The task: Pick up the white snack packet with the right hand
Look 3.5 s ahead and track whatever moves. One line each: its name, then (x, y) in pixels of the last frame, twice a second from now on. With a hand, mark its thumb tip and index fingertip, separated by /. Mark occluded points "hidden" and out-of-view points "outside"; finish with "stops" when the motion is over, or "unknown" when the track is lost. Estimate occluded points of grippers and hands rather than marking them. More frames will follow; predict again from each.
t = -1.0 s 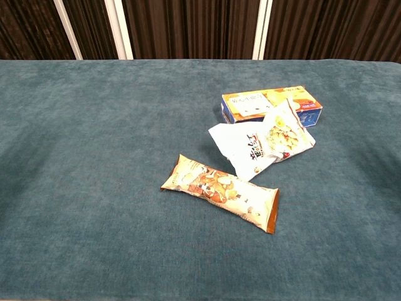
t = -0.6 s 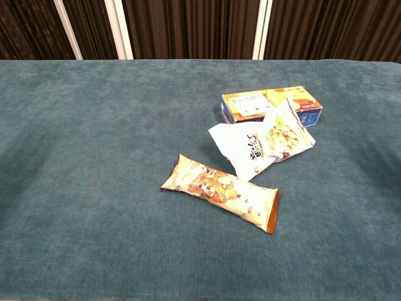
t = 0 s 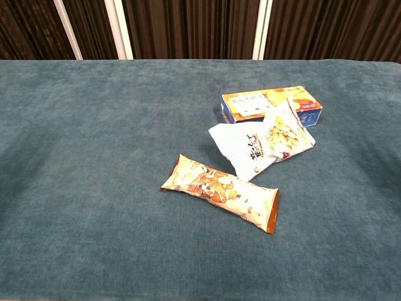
white snack packet: (264, 140) (264, 140) (264, 140) (264, 140) (263, 141) (264, 142) (283, 135) (303, 63)
right robot hand: outside outside (328, 140)/(281, 62) (291, 161)/(244, 98) (282, 172)/(238, 115) (270, 162)/(244, 114) (280, 148)/(263, 105) (307, 76)/(301, 12)

